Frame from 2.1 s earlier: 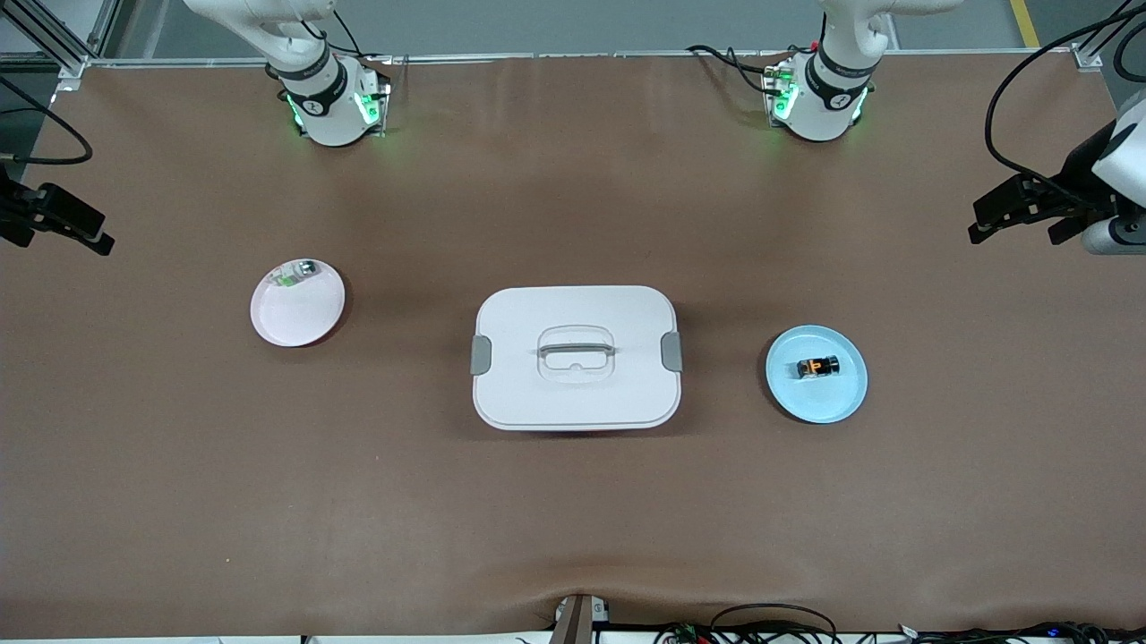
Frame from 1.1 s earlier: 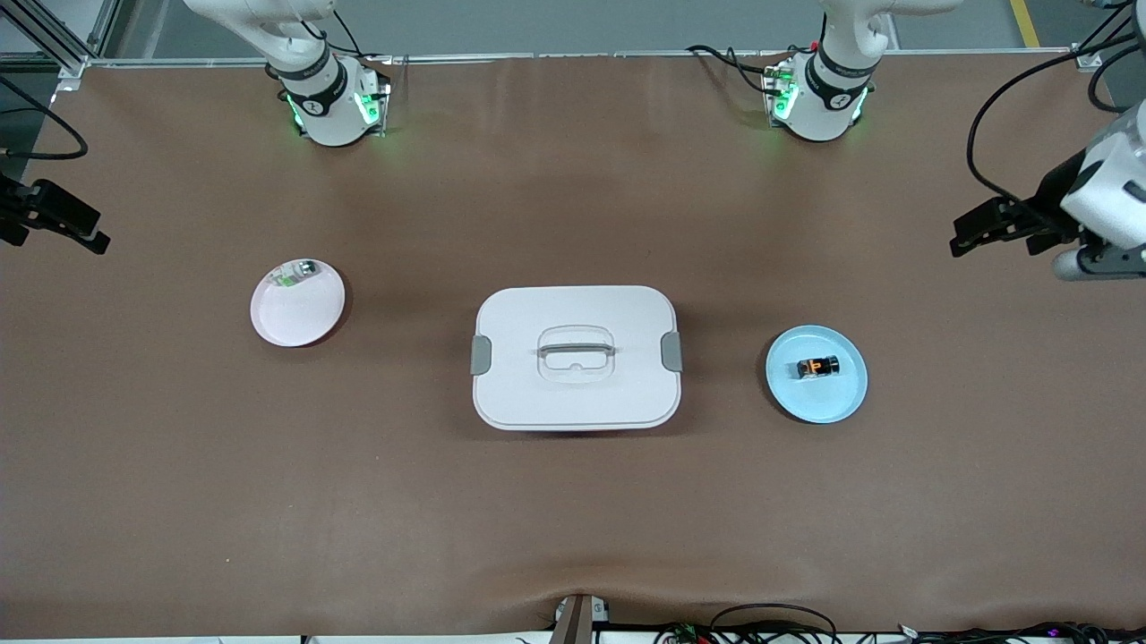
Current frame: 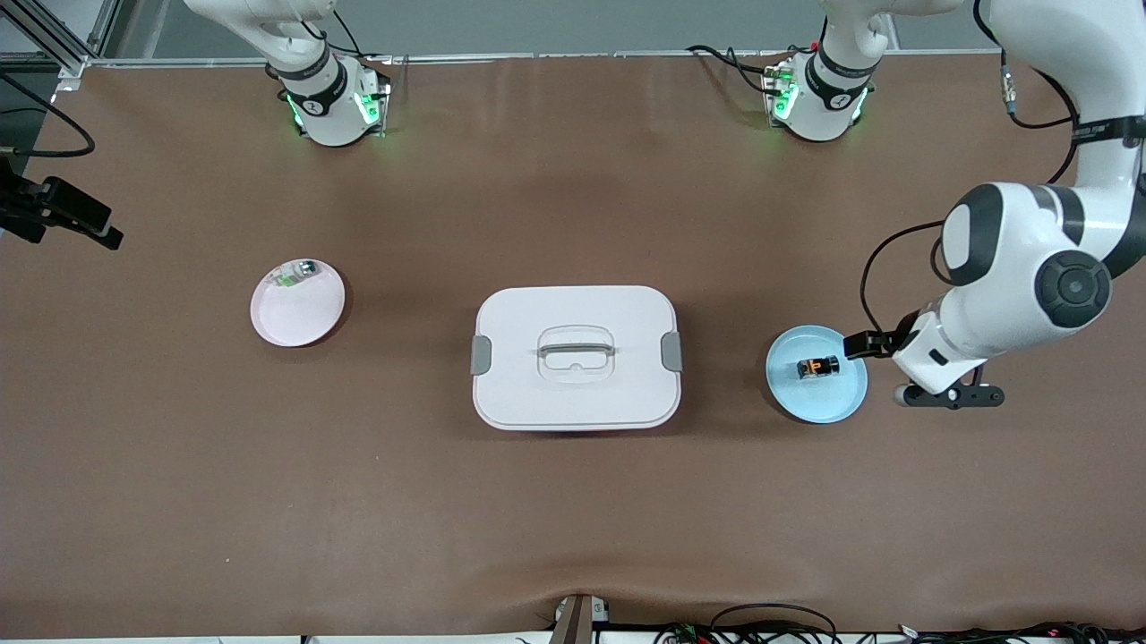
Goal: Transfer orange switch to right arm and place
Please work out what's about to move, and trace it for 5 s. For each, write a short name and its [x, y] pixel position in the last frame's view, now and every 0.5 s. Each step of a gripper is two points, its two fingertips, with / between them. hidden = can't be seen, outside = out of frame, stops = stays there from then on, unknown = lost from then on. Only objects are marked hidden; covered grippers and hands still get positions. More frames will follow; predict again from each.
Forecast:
orange and black switch: [818, 367] [818, 367] [818, 367] [818, 367] hidden hidden hidden hidden [820, 364] [809, 332] [740, 280]
robot's left gripper: [852, 354]/[907, 355] [826, 369]/[879, 371] [815, 367]/[866, 369] [801, 361]/[851, 362] [798, 366]/[846, 363] [794, 371]/[840, 366] [798, 373]/[835, 369] [799, 373]/[834, 369] [814, 368]/[848, 354] [799, 337]/[828, 312] [731, 294]/[753, 263]
robot's right gripper: [44, 237]/[116, 242] [44, 234]/[116, 240] [43, 234]/[115, 240] [41, 234]/[114, 240] [40, 234]/[113, 240] [39, 234]/[112, 241] [36, 233]/[110, 240] [36, 234]/[110, 241] [33, 234]/[108, 241] [27, 236]/[103, 243] [17, 234]/[95, 242]

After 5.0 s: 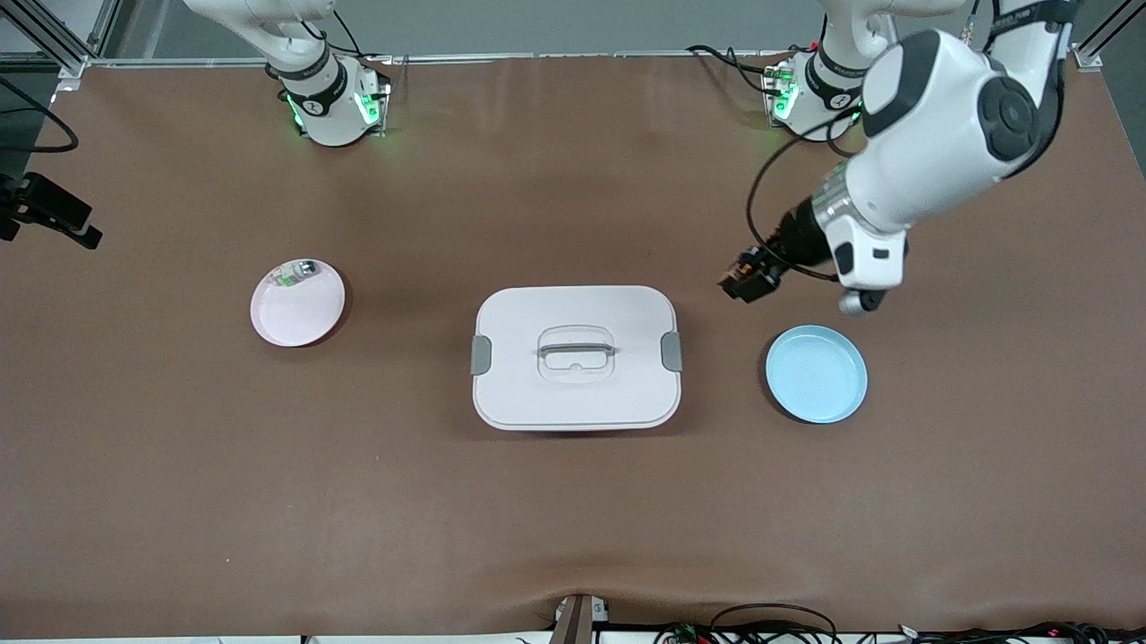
orange and black switch: [738, 279] [658, 248] [577, 216] [500, 187] [479, 200] [459, 213] stops
robot's left gripper: [729, 293]/[751, 262] [636, 233]/[662, 206] [533, 194]/[554, 167] [496, 207]/[507, 170] [459, 228]/[471, 188] stops
robot's right gripper: [17, 234]/[95, 242] [32, 236]/[108, 242] [112, 239]/[177, 234] [206, 249]/[250, 237] [302, 219]/[339, 202] [385, 195]/[427, 181] [407, 204]/[449, 192] [448, 218]/[489, 208] [455, 222]/[497, 213] [433, 223]/[472, 215] [448, 222]/[472, 216]

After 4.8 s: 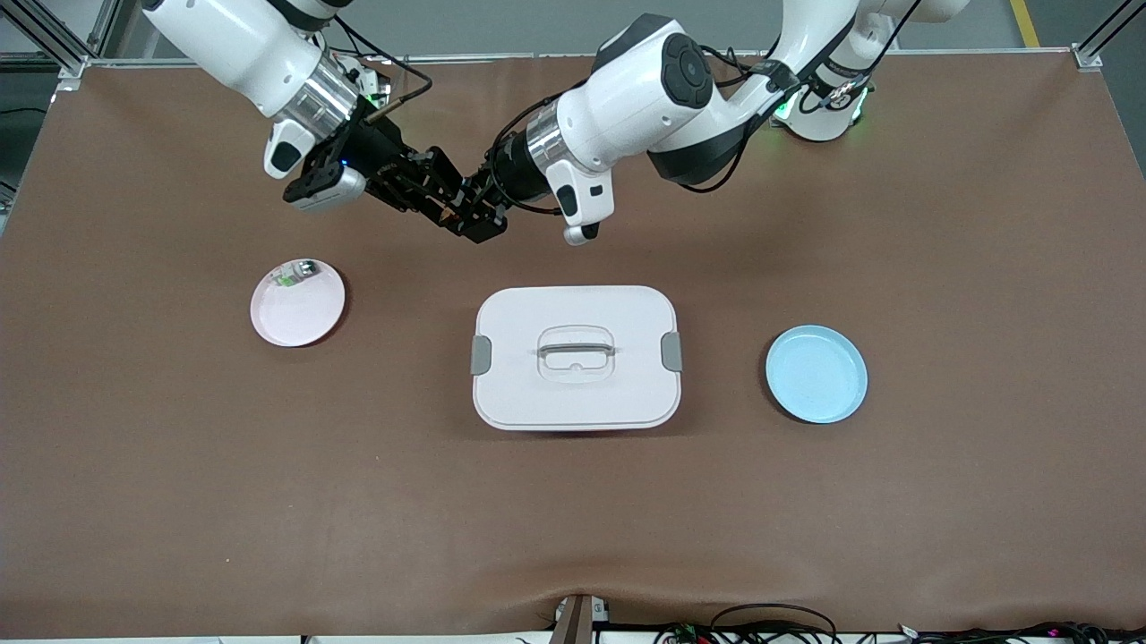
orange and black switch: [458, 213] [458, 213] [458, 213] [455, 214] [439, 217] [373, 234] [302, 254] [292, 267] [291, 277] [285, 284] [286, 296]
robot's left gripper: [452, 229]/[465, 190] [452, 229]/[465, 190] [453, 229]/[465, 190] [453, 232]/[467, 189] [474, 249]/[486, 195] [540, 254]/[549, 195] [659, 233]/[696, 190] [831, 234]/[890, 221] [917, 248]/[992, 243] [996, 264]/[1066, 264] [993, 243]/[1062, 238]
robot's right gripper: [448, 222]/[472, 216] [452, 221]/[472, 216] [452, 221]/[472, 216] [452, 221]/[472, 216] [430, 223]/[453, 216] [365, 244]/[389, 230] [290, 270]/[310, 248] [279, 277]/[292, 254] [302, 286]/[312, 266] [296, 293]/[304, 273] [289, 309]/[296, 291]

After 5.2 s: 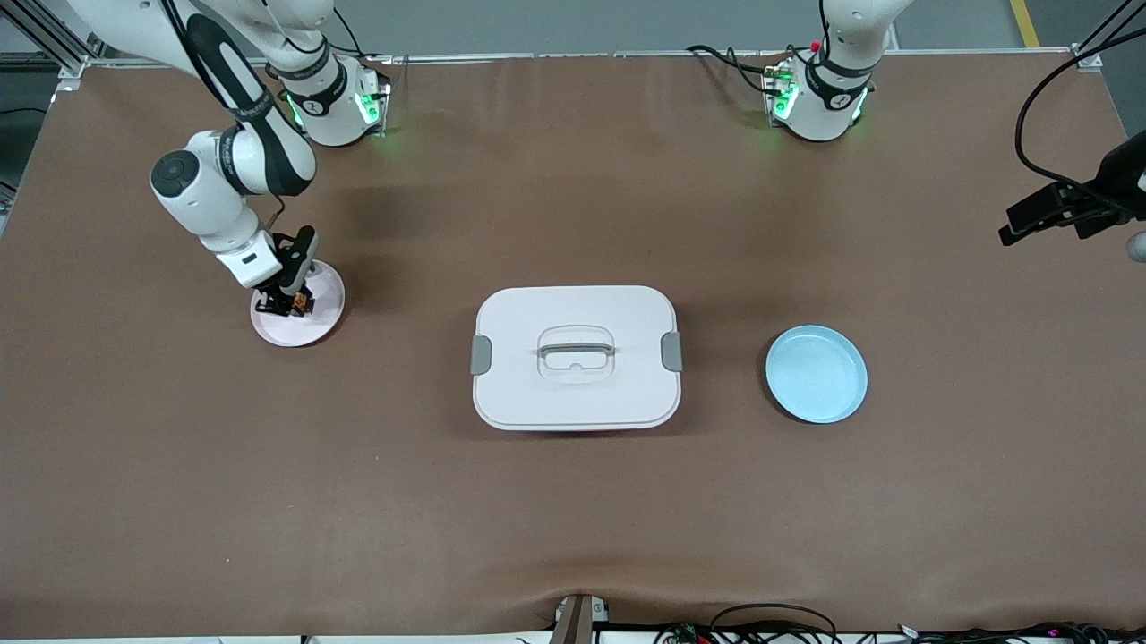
robot's left gripper: [1005, 240]/[1076, 233] [1011, 247]/[1082, 240] [993, 255]/[1064, 251] [990, 254]/[1060, 251] [988, 254]/[1058, 251] [991, 255]/[1061, 251] [1003, 235]/[1076, 233] stops
robot's right gripper: [298, 314]/[305, 297] [304, 315]/[311, 297] [307, 323]/[315, 302] [298, 330]/[314, 292] [270, 328]/[286, 284] [224, 318]/[258, 273] [161, 308]/[212, 268] [117, 284]/[187, 272] [58, 274]/[131, 275] [73, 273]/[141, 277] [53, 270]/[120, 278]

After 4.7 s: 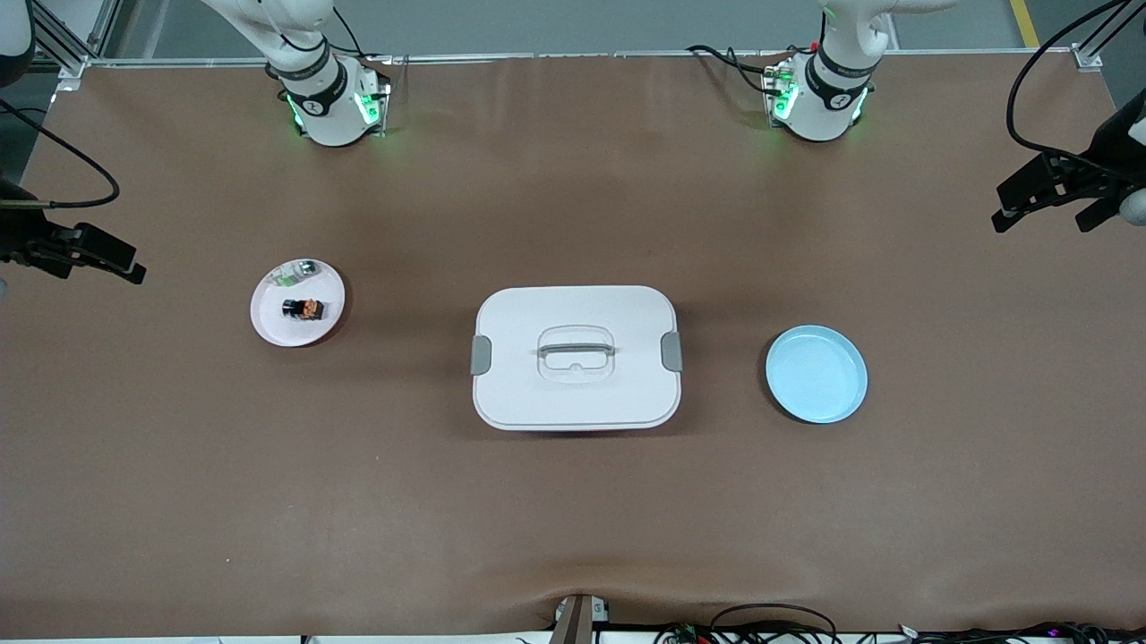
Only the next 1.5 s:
robot's right gripper: [71, 272]/[139, 278] [57, 268]/[125, 275] stops

